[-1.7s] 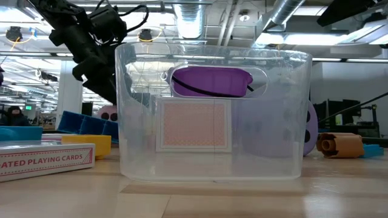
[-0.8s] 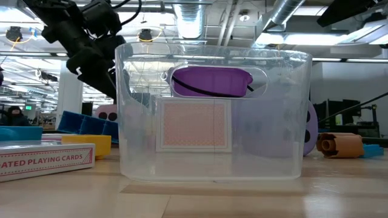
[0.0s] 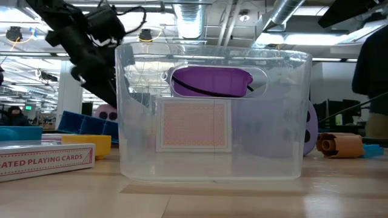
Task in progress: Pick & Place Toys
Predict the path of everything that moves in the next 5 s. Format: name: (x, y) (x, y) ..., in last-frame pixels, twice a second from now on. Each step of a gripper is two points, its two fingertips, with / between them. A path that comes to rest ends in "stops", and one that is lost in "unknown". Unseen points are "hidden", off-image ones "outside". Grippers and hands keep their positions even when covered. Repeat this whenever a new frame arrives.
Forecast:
pink foam die: (118, 124) (121, 121) (124, 118) (125, 119) (123, 123) (122, 123) (121, 123) (121, 123) (120, 123) (118, 123) (117, 122)
robot's left gripper: (126, 111)/(117, 109) (125, 112)/(117, 109) (130, 113)/(122, 109) (133, 104)/(125, 99) (143, 90)/(137, 87) (135, 104)/(130, 103) (136, 114)/(133, 117) (132, 107)/(128, 104) (131, 111)/(127, 109) (123, 120)/(118, 114) (120, 127)/(113, 126)

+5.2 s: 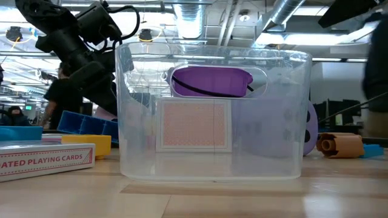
pink foam die: (117, 121) (119, 114) (126, 80) (154, 14) (165, 0) hidden hidden hidden hidden hidden hidden
robot's left gripper: (119, 127)/(112, 127) (120, 126)/(114, 126) (134, 75)/(132, 65) (155, 8)/outside outside outside outside outside outside outside outside
robot's right gripper: (319, 24)/(322, 26) (319, 24)/(322, 26) (318, 22)/(321, 25) (299, 12)/(302, 8) (265, 4)/outside outside outside outside outside outside outside

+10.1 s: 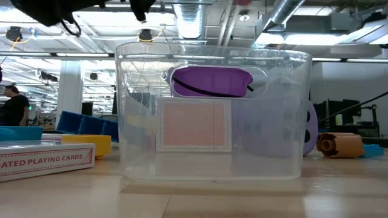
pink foam die: (242, 0) (244, 34) (246, 69) (247, 103) hidden hidden hidden hidden hidden hidden hidden
robot's left gripper: outside (154, 1)/outside (153, 8)/outside (154, 12)/outside (154, 15)/outside (154, 15)/outside (154, 15)/outside (154, 15)/outside (155, 16)/(161, 1) (155, 17)/(161, 3) (155, 19)/(161, 5)
robot's right gripper: outside (257, 24)/(266, 25) (240, 62)/(252, 66) (232, 99)/(247, 102) (232, 99)/(241, 100) (237, 100)/(239, 101) (240, 121)/(239, 121) (239, 120)/(238, 121) (239, 120)/(238, 121) (235, 102)/(234, 105) (245, 95)/(243, 99)

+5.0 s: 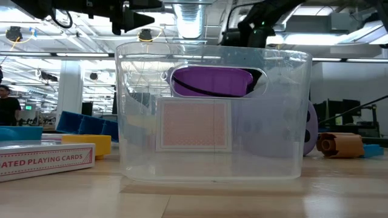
robot's left gripper: (155, 19)/(161, 5) (155, 20)/(161, 5) (155, 20)/(161, 4) (155, 20)/(161, 4) (155, 20)/(161, 4) (155, 20)/(161, 4) (155, 20)/(161, 4) (155, 20)/(161, 4) (155, 20)/(161, 4) (156, 15)/outside (156, 15)/outside
robot's right gripper: (245, 95)/(243, 99) (248, 102)/(248, 102) (250, 107)/(250, 107) (250, 111)/(250, 111) (254, 117)/(254, 117) (250, 115)/(250, 115) (244, 114)/(244, 114) (250, 91)/(250, 91) (261, 23)/(260, 24) outside/(278, 10) outside/(294, 33)

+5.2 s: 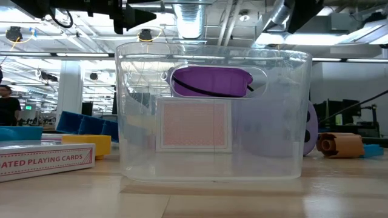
purple foam die: (279, 126) (279, 126) (279, 126) (279, 126) (279, 126) (280, 126) (287, 125) (292, 126) (297, 126) (307, 121) (326, 108)
brown toy log block: (340, 145) (340, 145) (340, 145) (340, 145) (340, 145) (340, 145) (350, 147) (360, 148) (365, 148) stops
robot's right gripper: outside/(291, 32) (319, 44)/(291, 56) (296, 70)/(272, 79) (283, 77)/(259, 86) (281, 87)/(258, 95) (279, 105)/(254, 110) (290, 112)/(265, 118) (299, 117)/(270, 122) (304, 123)/(275, 126) (302, 126)/(279, 129) (319, 96)/(296, 105)

